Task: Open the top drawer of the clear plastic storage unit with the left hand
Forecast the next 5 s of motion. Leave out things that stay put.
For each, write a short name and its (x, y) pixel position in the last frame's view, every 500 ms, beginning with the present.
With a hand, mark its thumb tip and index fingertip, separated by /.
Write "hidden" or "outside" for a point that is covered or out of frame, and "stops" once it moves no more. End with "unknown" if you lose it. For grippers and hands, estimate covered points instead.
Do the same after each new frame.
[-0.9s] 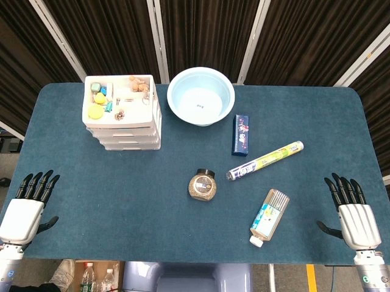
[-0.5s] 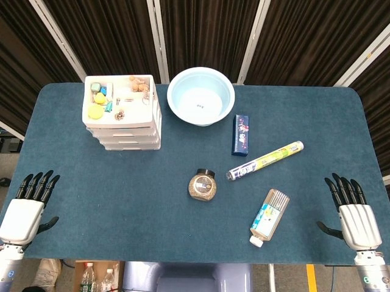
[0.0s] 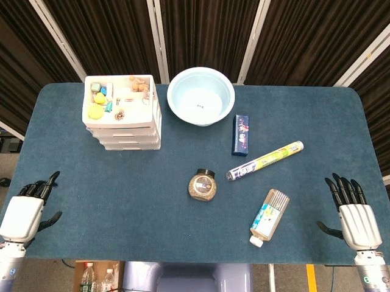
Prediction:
clear plastic drawer: (122, 113) (122, 113) (122, 113) (122, 113) (122, 113) (122, 113) (122, 113) (122, 114) (122, 120) stops
left hand: (61, 212)/(58, 172) (76, 190)/(71, 162) (113, 167)/(112, 146) (117, 159)/(114, 140) (123, 153)/(120, 136) (127, 151)/(127, 136) (131, 149)/(131, 135) (132, 148)/(134, 137) (127, 156)/(131, 145) (118, 162)/(123, 147) (115, 159)/(120, 139)

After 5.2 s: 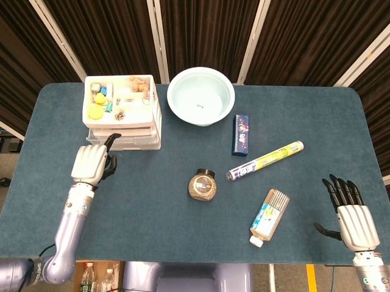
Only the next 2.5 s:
clear plastic drawer: (122, 121) (122, 121) (122, 129) (122, 136) (122, 140) (122, 141)
left hand: (115, 156)/(120, 135) (110, 150)/(113, 133) (112, 156)/(117, 147) (114, 165)/(116, 146) (113, 175)/(112, 134) (83, 197)/(84, 153)

